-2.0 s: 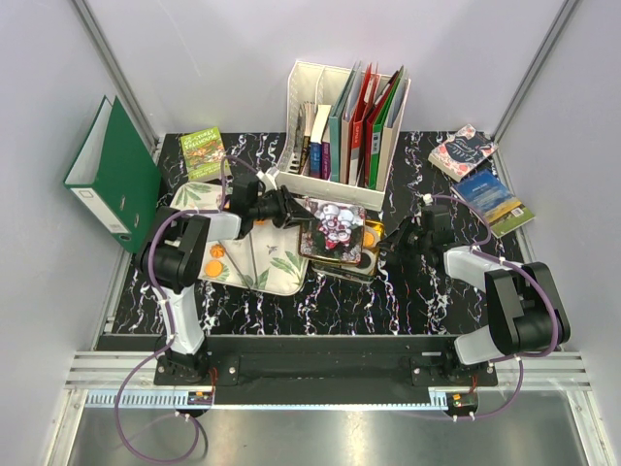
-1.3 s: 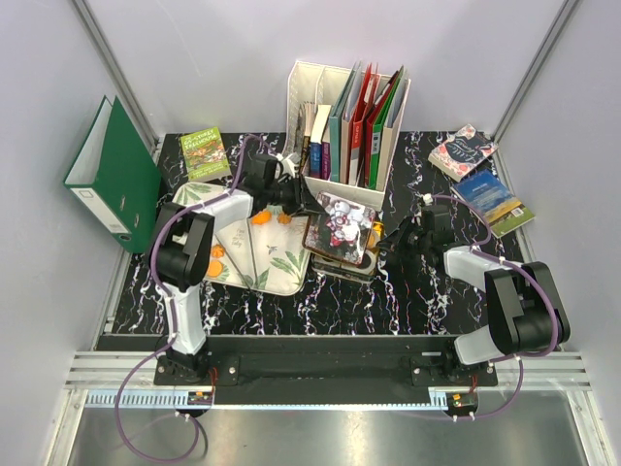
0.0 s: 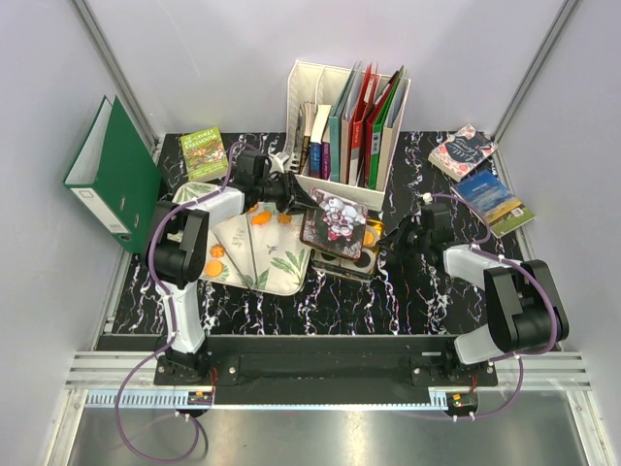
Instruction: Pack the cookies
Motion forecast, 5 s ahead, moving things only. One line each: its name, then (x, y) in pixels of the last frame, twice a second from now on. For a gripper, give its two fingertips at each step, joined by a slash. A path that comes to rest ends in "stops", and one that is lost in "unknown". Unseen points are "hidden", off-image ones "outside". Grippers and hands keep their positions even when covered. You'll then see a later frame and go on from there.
snowman-printed tin lid: (334, 224) (335, 230) (336, 236) (338, 240) (339, 241) (342, 238) (345, 234) (345, 232) (342, 235) stops
robot's left gripper: (316, 208)/(318, 206) (317, 217)/(318, 215) (319, 220)/(320, 218) (317, 230)/(320, 226) (319, 228)/(321, 225) (323, 221)/(325, 220) (327, 217)/(329, 216) (328, 216)/(331, 214) (327, 225)/(337, 220) (320, 224)/(332, 219) (297, 224)/(316, 218)

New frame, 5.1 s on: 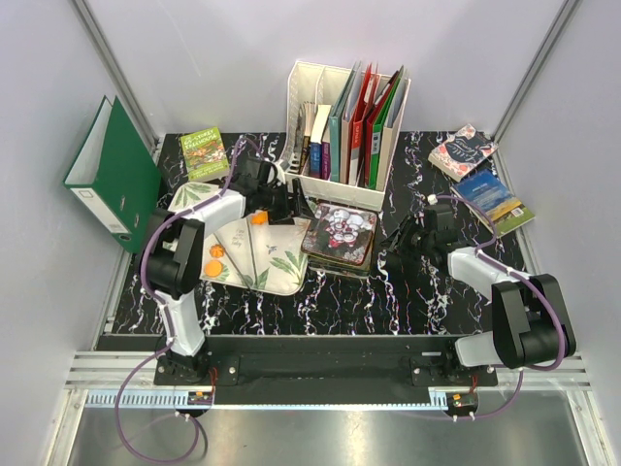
snowman-printed tin lid: (340, 232) (340, 232) (340, 232) (341, 232) (345, 230) (345, 229) (345, 229) (347, 229) (348, 229) (349, 229) (350, 224)
robot's left gripper: (295, 222)/(314, 217) (294, 223)/(311, 219) (300, 231)/(316, 227) (309, 231)/(318, 230) (313, 231)/(319, 230) (309, 235)/(321, 233) (286, 215)/(312, 212) (323, 248)/(323, 248) (327, 264)/(327, 264) (331, 266)/(331, 266) (333, 271)/(333, 271)
robot's right gripper: (381, 245)/(389, 250) (381, 245)/(388, 249) (381, 245)/(388, 250) (381, 246)/(387, 249) (382, 245)/(387, 249) (382, 245)/(387, 248) (384, 217)/(389, 220) (376, 197)/(376, 197) (364, 199)/(364, 199) (356, 201)/(356, 201) (355, 206)/(355, 206)

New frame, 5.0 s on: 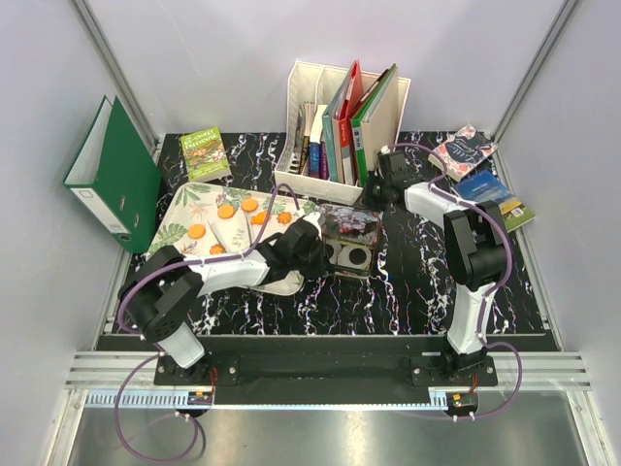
snowman-printed tin lid: (350, 224) (353, 210) (353, 222) (353, 223) (354, 227) (352, 235) (349, 233) (355, 236) stops
robot's right gripper: (355, 207)/(355, 207) (359, 219)/(359, 219) (354, 211)/(354, 211) (350, 230)/(351, 230) (343, 231)/(343, 231) (338, 242)/(338, 242) (335, 255)/(335, 255) (345, 253)/(345, 253) (350, 219)/(350, 219) (355, 224)/(355, 224) (353, 234)/(353, 234)

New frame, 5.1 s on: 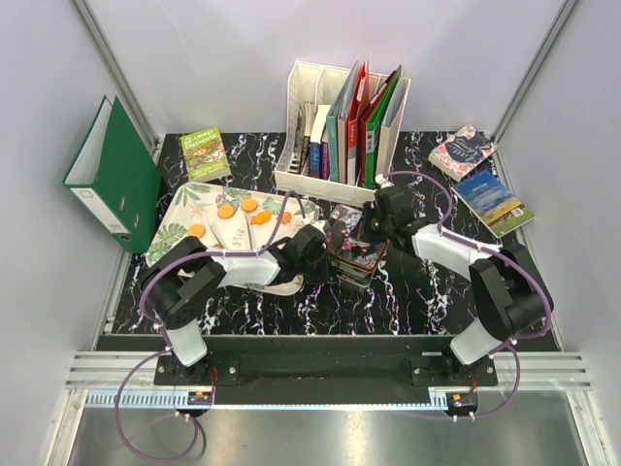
robot's left gripper: (336, 279)/(336, 279) (328, 271)/(329, 271) (330, 270)/(330, 270) (331, 269)/(331, 269) (331, 268)/(332, 268) (332, 268)/(332, 268) (331, 269)/(331, 269) (332, 269)/(332, 269) (331, 272)/(331, 272) (331, 271)/(331, 271) (317, 276)/(321, 276)
robot's right gripper: (353, 235)/(353, 235) (352, 238)/(352, 238) (349, 246)/(349, 246) (355, 253)/(355, 253) (373, 212)/(373, 212) (379, 204)/(379, 204) (377, 209)/(377, 209) (371, 215)/(371, 215) (370, 220)/(370, 220) (372, 211)/(372, 211) (374, 207)/(374, 207)

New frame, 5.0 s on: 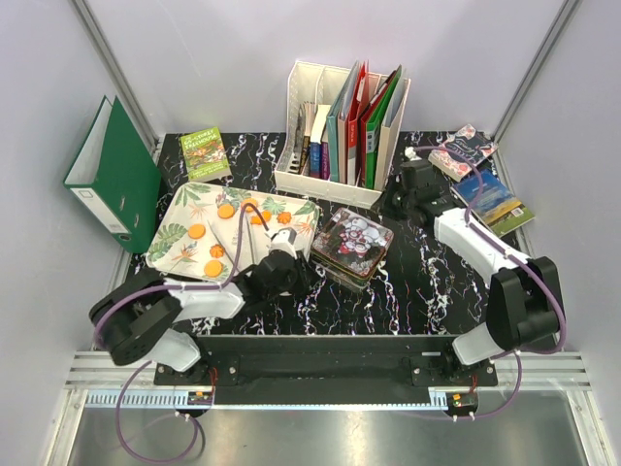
robot's left gripper: (315, 276)/(319, 276) (290, 256)/(319, 254) (301, 231)/(331, 230) (325, 237)/(328, 237) (329, 239)/(332, 238) (332, 240)/(335, 240) (332, 240)/(335, 240) (333, 241)/(337, 241) (333, 241)/(337, 241) (331, 244)/(334, 244) (330, 246)/(332, 246)
robot's right gripper: (373, 209)/(373, 209) (359, 241)/(359, 241) (358, 244)/(358, 244) (356, 244)/(356, 244) (358, 247)/(358, 247) (360, 247)/(360, 247) (361, 256)/(361, 256) (353, 257)/(353, 257) (359, 249)/(359, 249) (354, 257)/(354, 257) (348, 256)/(348, 256)

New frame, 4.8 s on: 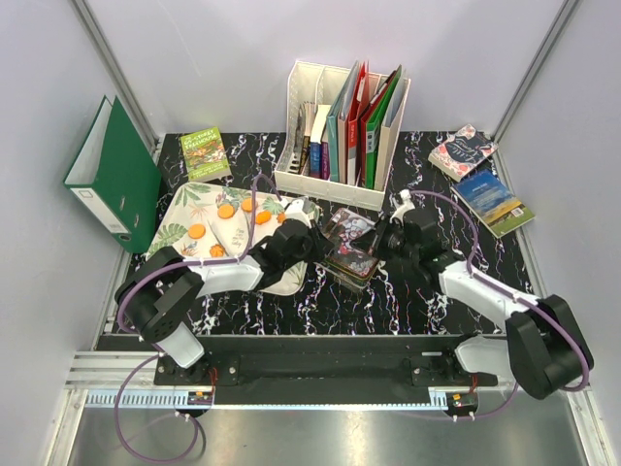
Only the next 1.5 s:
robot's left gripper: (330, 245)/(333, 245) (328, 247)/(330, 247) (310, 244)/(319, 243) (280, 240)/(312, 237)
robot's right gripper: (352, 244)/(352, 244) (339, 252)/(339, 252) (346, 245)/(350, 246) (361, 236)/(379, 238)

